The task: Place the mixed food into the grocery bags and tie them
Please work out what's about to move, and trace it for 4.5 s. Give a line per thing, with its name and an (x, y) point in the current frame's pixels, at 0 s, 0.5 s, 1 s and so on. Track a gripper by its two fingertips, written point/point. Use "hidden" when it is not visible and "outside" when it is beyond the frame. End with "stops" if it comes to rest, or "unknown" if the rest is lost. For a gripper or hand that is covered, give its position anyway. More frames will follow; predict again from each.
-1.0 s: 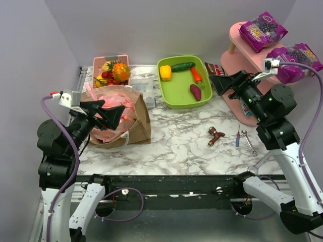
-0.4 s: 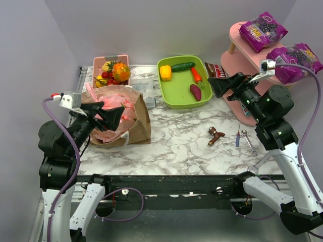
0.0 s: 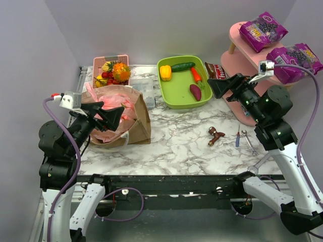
brown paper bag: (115, 117) (115, 117) (115, 117) (115, 117) (115, 117) (115, 117) (114, 117) (111, 109) stops
pink plastic bag: (113, 115) (113, 115) (113, 115) (113, 115) (113, 115) (112, 115) (108, 112) (106, 105) (107, 107) (107, 107)
left gripper: (103, 102)/(124, 107) (105, 101)/(125, 106) (104, 102)/(124, 107) (102, 105)/(123, 109) (104, 104)/(125, 108) (100, 113)/(122, 116) (87, 121)/(117, 120) (82, 118)/(113, 113) (68, 99)/(95, 96) (74, 102)/(99, 101)
right gripper: (207, 80)/(213, 82) (207, 81)/(213, 83) (205, 81)/(211, 83) (202, 82)/(208, 84) (202, 82)/(208, 84) (197, 89)/(203, 91) (201, 111)/(206, 119) (205, 118)/(213, 119) (205, 76)/(210, 84) (205, 74)/(210, 81)

